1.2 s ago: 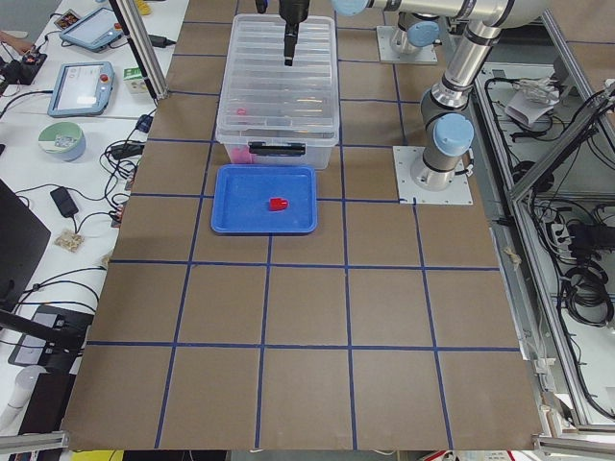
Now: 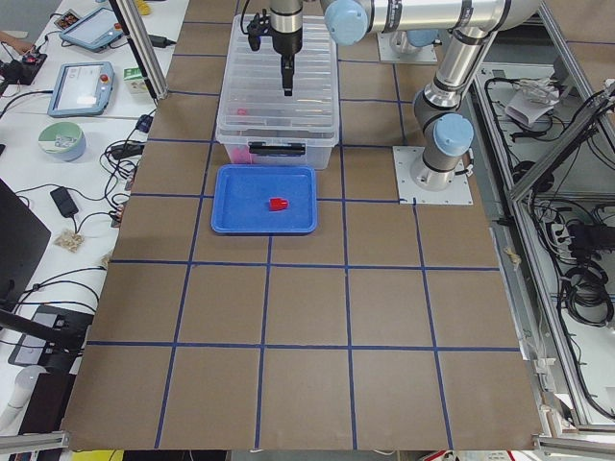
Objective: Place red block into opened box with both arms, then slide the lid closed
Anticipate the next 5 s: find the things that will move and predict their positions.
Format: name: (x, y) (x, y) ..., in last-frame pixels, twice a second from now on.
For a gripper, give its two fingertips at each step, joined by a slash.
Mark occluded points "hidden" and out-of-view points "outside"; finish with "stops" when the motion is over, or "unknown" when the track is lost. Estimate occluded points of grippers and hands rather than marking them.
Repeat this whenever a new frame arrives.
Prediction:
red block: (278, 204) (278, 204) (278, 204) (278, 204) (278, 204) (278, 204) (276, 191) (274, 175) (274, 160) (282, 144) (289, 129)
clear ribbed plastic lid: (281, 76) (281, 76) (281, 74) (281, 64) (282, 49) (283, 34) stops
left gripper: (288, 95)/(288, 90) (277, 152)/(277, 146) (271, 191)/(271, 184) (271, 206)/(271, 198) (273, 211)/(273, 202) (275, 215)/(275, 206) (273, 202)/(273, 194) (269, 184)/(269, 178) (269, 167)/(269, 161) (277, 151)/(277, 145) (285, 134)/(285, 129)

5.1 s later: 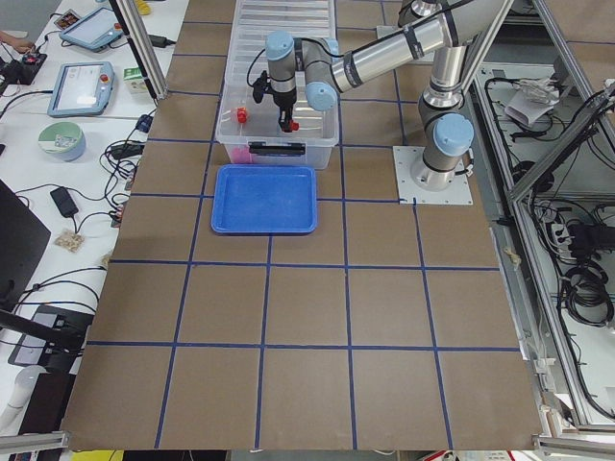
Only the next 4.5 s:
red block: (290, 126) (293, 130) (296, 135) stops
clear ribbed plastic lid: (283, 31) (283, 31) (283, 31) (283, 31) (283, 31) (283, 35) (283, 38) (282, 44) (282, 58) (281, 71)
left gripper: (286, 132)/(286, 126) (287, 133)/(287, 127) (287, 135)/(287, 129) (286, 128)/(286, 122) (284, 98)/(284, 93) (285, 89)/(285, 83) (286, 80)/(286, 74) (287, 73)/(287, 67) stops

